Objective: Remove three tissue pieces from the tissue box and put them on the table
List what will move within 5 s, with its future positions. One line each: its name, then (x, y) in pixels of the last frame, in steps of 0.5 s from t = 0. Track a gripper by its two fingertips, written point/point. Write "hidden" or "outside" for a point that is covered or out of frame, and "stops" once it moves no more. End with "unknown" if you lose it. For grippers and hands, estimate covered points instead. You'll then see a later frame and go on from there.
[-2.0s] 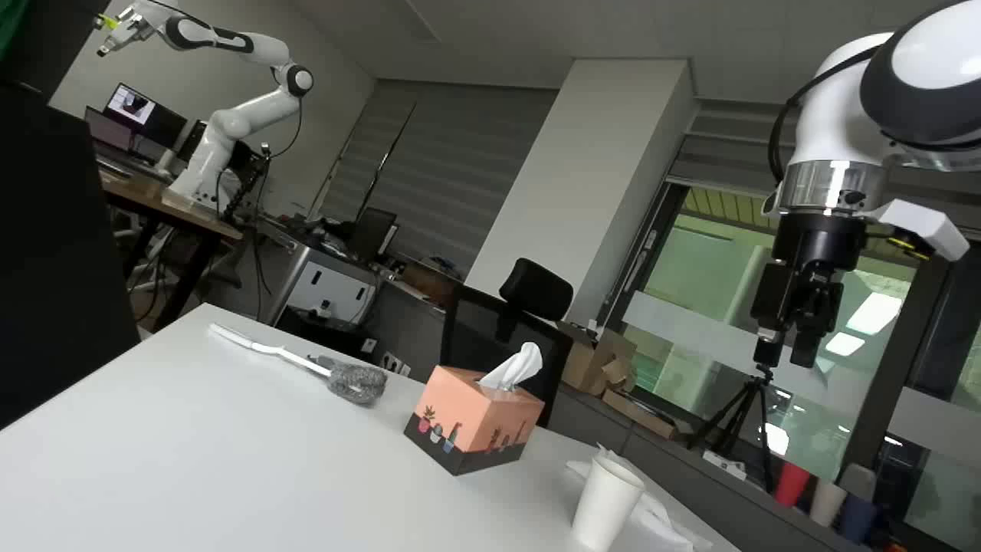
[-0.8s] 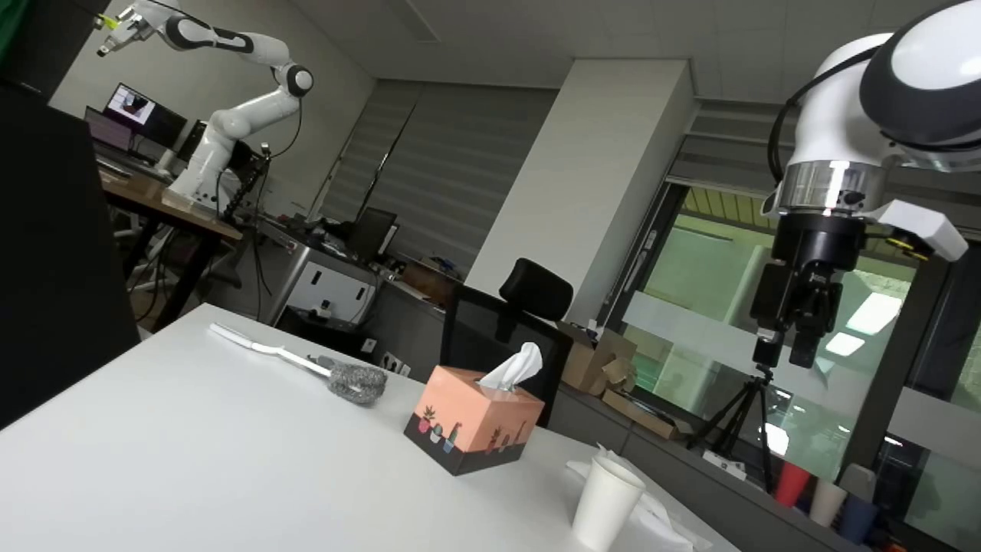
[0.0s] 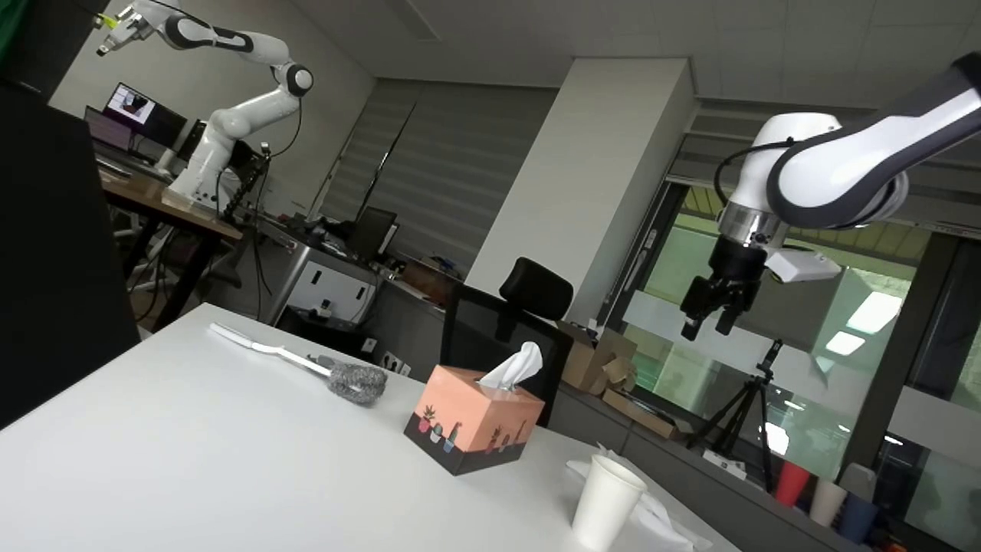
gripper: (719, 331)/(689, 337) (676, 308)/(644, 310) (674, 310)/(642, 312) (674, 311)/(642, 313) (644, 329)/(607, 325) (591, 336)/(554, 330) (566, 328)/(541, 326) (545, 323)/(535, 323) (538, 325)/(532, 325) (526, 328)/(529, 330) (521, 348)/(543, 353)

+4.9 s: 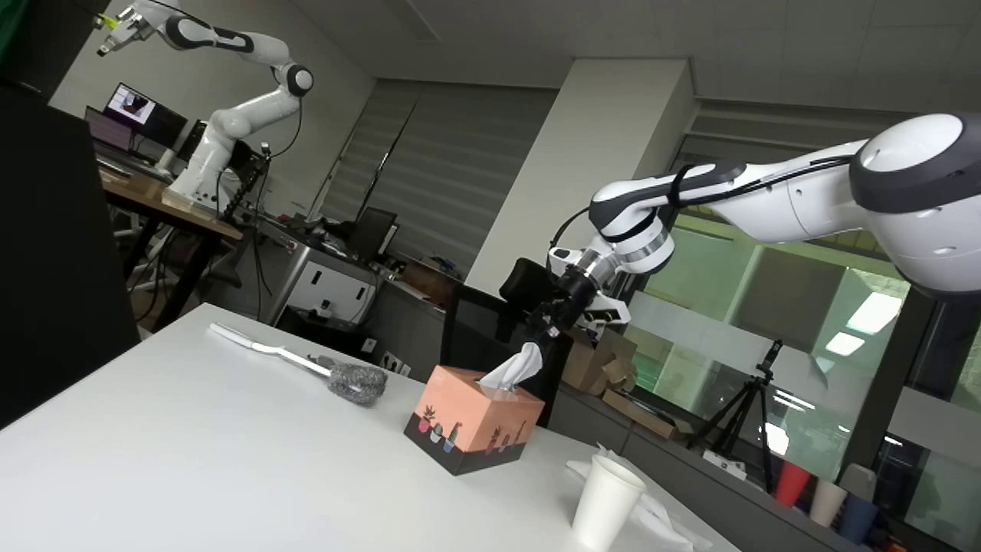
white tissue: (513, 368) (513, 368) (513, 368) (513, 368) (513, 368) (524, 360) (544, 347) (577, 348) (623, 385) (676, 444) (686, 464)
gripper: (520, 344)/(539, 347) (516, 344)/(536, 351) (518, 349)/(537, 358) (528, 368)/(541, 376) (532, 373)/(536, 375) (546, 351)/(547, 351) (583, 322)/(583, 322) (625, 318)/(625, 318) (667, 359)/(667, 359) (718, 419)/(719, 419) (736, 434)/(736, 434)

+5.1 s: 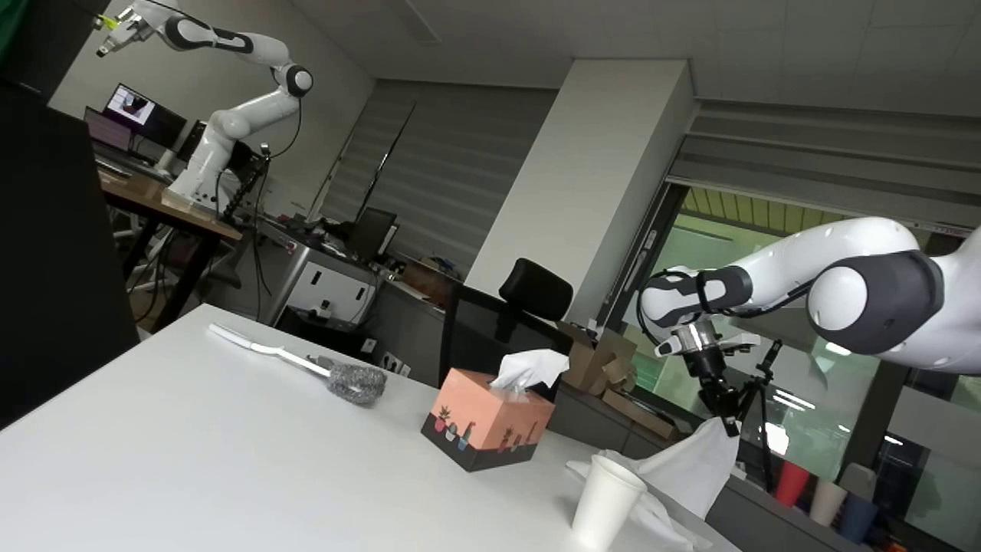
orange tissue box: (487, 419) (487, 419) (487, 419) (487, 419) (487, 419) (487, 419) (487, 419) (488, 419) (489, 420) (509, 423) (526, 425)
white tissue: (687, 466) (668, 487) (648, 494) stops
white tissue: (529, 370) (529, 370) (529, 370) (529, 370) (529, 370) (529, 370) (527, 370) (527, 369) (529, 367) (576, 361) (618, 367)
gripper: (734, 435)/(734, 435) (688, 450)/(688, 450) (634, 464)/(638, 466) (612, 436)/(621, 443) (599, 381)/(608, 384) (564, 352)/(580, 356) (545, 357)/(566, 365) (539, 367)/(550, 374) (559, 356)/(559, 356) (611, 326)/(611, 326) (649, 327)/(649, 327)

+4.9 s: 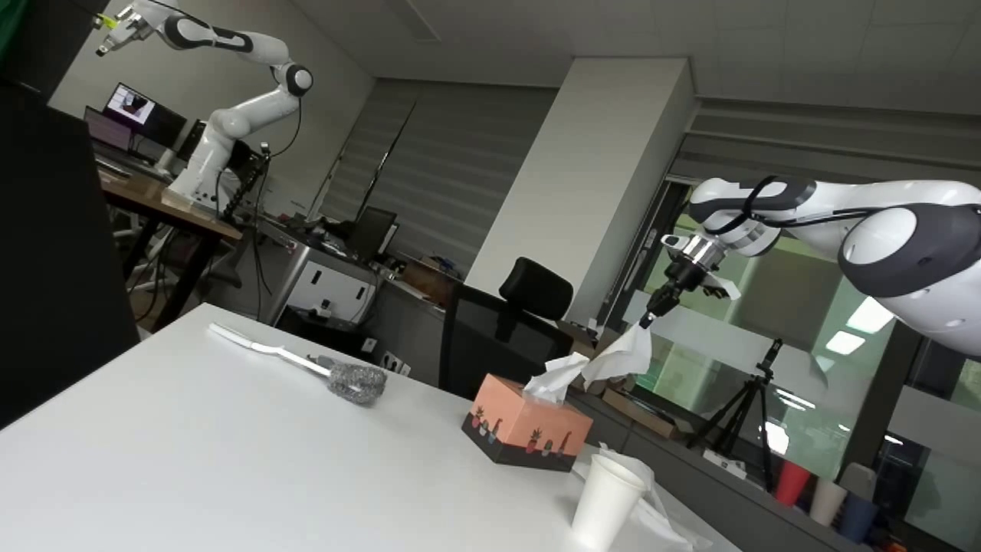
white tissue: (616, 357) (624, 394) (632, 431) (637, 460) (634, 462) stops
white tissue: (555, 379) (557, 387) (559, 396) stops
gripper: (642, 327)/(642, 327) (674, 344)/(674, 344) (678, 392)/(678, 392) (642, 436)/(642, 437) (640, 454)/(640, 454) (633, 443)/(638, 450) (604, 354)/(613, 364) (587, 353)/(599, 354) (570, 371)/(591, 374) (571, 379)/(596, 385) (567, 383)/(591, 391)

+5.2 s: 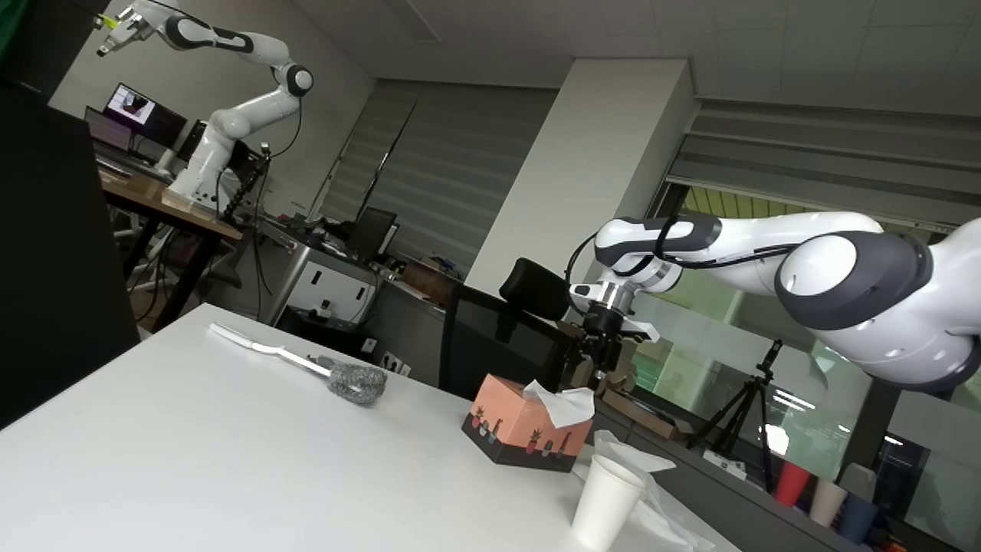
white tissue: (561, 403) (561, 403) (561, 403) (560, 406) (558, 407) (555, 405) (558, 390) (576, 366) (600, 375) (618, 415) (614, 454)
gripper: (567, 383)/(591, 391) (565, 383)/(588, 392) (562, 379)/(584, 391) (558, 386)/(581, 399) (558, 402)/(570, 410) (563, 406)/(563, 406) (566, 388)/(567, 388) (597, 347)/(597, 347) (661, 334)/(661, 334) (670, 392)/(670, 392) (621, 449)/(622, 449)

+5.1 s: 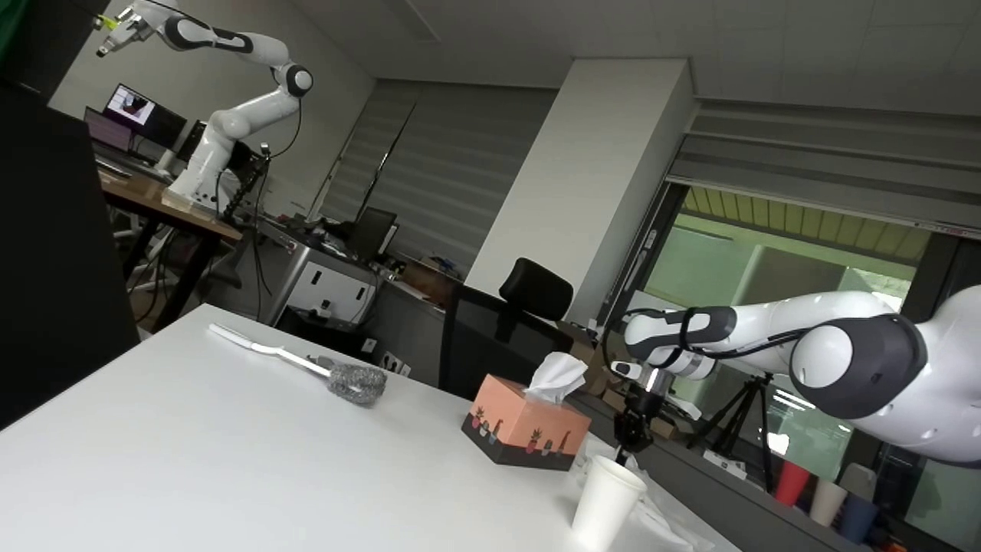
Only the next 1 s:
white tissue: (610, 465) (623, 478) (631, 475)
gripper: (620, 462)/(620, 462) (642, 493)/(642, 493) (645, 469)/(653, 475)

